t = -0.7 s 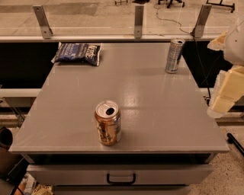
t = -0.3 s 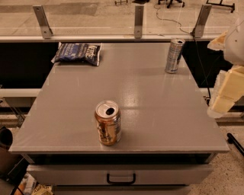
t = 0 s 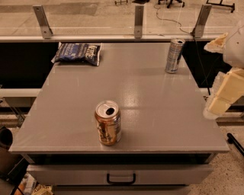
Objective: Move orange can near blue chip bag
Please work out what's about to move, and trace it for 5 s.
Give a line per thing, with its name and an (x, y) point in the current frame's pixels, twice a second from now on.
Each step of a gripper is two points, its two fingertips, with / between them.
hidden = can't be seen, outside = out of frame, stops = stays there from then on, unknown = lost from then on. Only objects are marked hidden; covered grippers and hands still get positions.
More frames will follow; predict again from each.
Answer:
orange soda can: (108, 123) (108, 123) (108, 123) (108, 123) (108, 123) (108, 123) (108, 123) (108, 121) (107, 118) (109, 114) (114, 103)
robot gripper: (205, 48)/(207, 115) (191, 59)/(192, 124) (173, 67)/(172, 130) (148, 70)/(148, 134) (131, 74)/(127, 138) (122, 80)/(112, 143) (121, 87)/(109, 149) (112, 96)/(103, 134) (108, 100)/(100, 127) (110, 96)/(102, 122) (115, 86)/(107, 110)

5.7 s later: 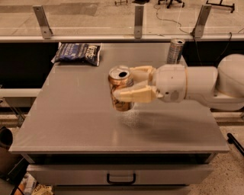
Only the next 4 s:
orange soda can: (121, 88) (122, 69) (122, 49) (122, 35) (122, 31) (119, 34) (116, 37) (110, 43) (108, 46)
robot gripper: (122, 72)/(114, 94) (122, 54)/(114, 72) (123, 36)/(113, 49) (123, 23)/(112, 34) (123, 22)/(112, 30) (121, 26)/(110, 33) (118, 30)/(108, 36) (112, 36)/(102, 41) (110, 38)/(100, 44)

